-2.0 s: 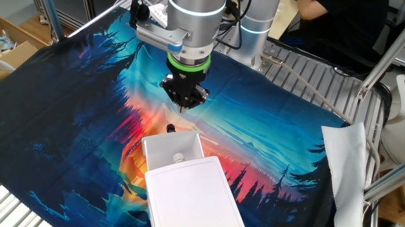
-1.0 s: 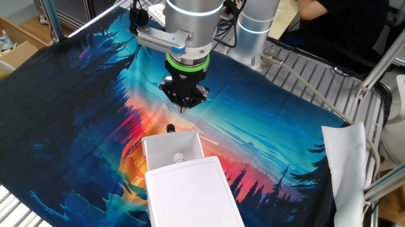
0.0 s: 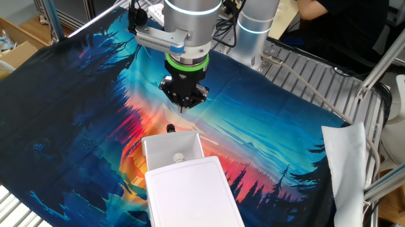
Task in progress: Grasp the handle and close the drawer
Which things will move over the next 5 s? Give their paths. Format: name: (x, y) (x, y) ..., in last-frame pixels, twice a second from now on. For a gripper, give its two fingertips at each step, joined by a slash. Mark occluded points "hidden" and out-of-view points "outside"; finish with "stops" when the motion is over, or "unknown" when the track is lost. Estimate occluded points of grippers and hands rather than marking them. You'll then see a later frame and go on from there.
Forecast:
gripper: (184, 110)/(184, 110) (184, 110)/(184, 110) (183, 110)/(183, 110) (183, 110)/(183, 110) (183, 110)/(183, 110) (183, 110)/(183, 110) (183, 110)/(183, 110) (184, 110)/(184, 110) (183, 114)/(183, 114) (180, 120)/(180, 120) (178, 127)/(178, 127)

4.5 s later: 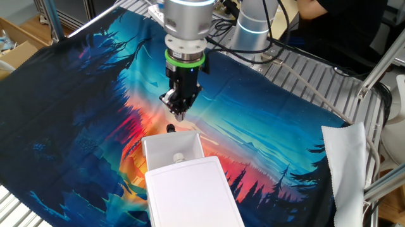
gripper: (180, 120)/(180, 120) (178, 127)/(178, 127) stops

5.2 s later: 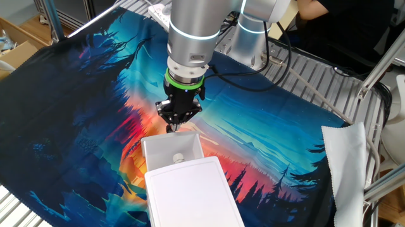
gripper: (176, 128)/(176, 128) (176, 127)/(176, 127) (176, 127)/(176, 127) (169, 122)/(169, 122) (169, 125)/(169, 125) (170, 126)/(170, 126) (171, 127)/(171, 127) (175, 128)/(175, 128) (176, 127)/(176, 127) (171, 129)/(171, 129) (171, 129)/(171, 129)

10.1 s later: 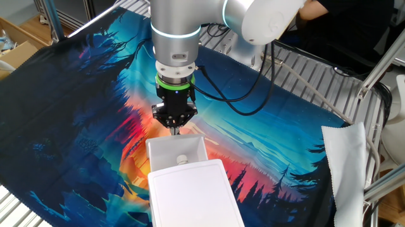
white drawer with black handle: (178, 158) (178, 160) (180, 161) (180, 163) (181, 164) (181, 164) (182, 165) (183, 167) stops
white plastic cabinet: (195, 204) (195, 205) (196, 206) (196, 207) (197, 208) (197, 209) (197, 209) (199, 211) stops
gripper: (174, 131)/(174, 131) (174, 133)/(174, 133) (177, 134)/(177, 134) (178, 135)/(178, 135) (178, 136)/(178, 136) (178, 136)/(178, 136) (180, 137)/(180, 137) (181, 138)/(181, 138) (182, 140)/(182, 140) stops

